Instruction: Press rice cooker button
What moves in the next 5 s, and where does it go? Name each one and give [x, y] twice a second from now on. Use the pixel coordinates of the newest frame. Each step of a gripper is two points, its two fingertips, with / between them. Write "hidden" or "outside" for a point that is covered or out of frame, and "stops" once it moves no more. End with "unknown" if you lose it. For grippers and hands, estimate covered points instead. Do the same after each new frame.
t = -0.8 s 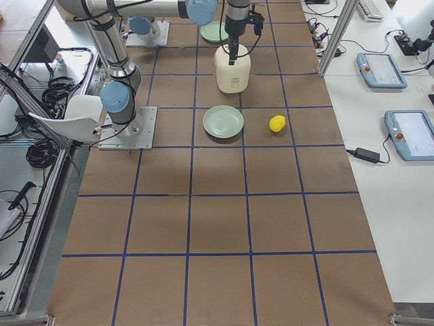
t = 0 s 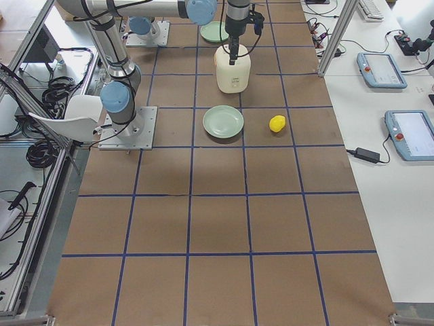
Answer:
robot gripper: [231, 65]/[233, 65] [231, 65]/[233, 65] [232, 65]/[234, 65] [232, 65]/[234, 65] [234, 63]/[236, 63] [236, 59]/[238, 59] stops

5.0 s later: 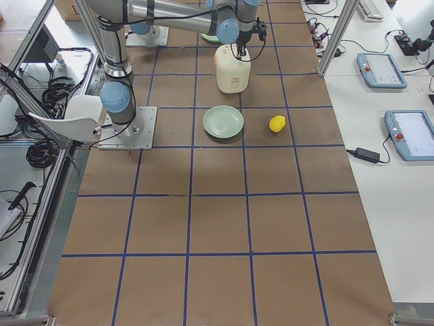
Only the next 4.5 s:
cream rice cooker lid: [233, 56] [233, 56] [233, 56] [233, 55] [233, 54] [233, 53] [233, 46] [232, 38] [231, 31] [231, 31]
robot gripper: [238, 60]/[240, 60] [237, 62]/[239, 62] [236, 63]/[238, 63] [237, 62]/[239, 62] [238, 59]/[240, 59] [239, 56]/[241, 56] [240, 54]/[242, 54] [242, 52]/[244, 52] [243, 50]/[245, 50] [239, 50]/[241, 50]

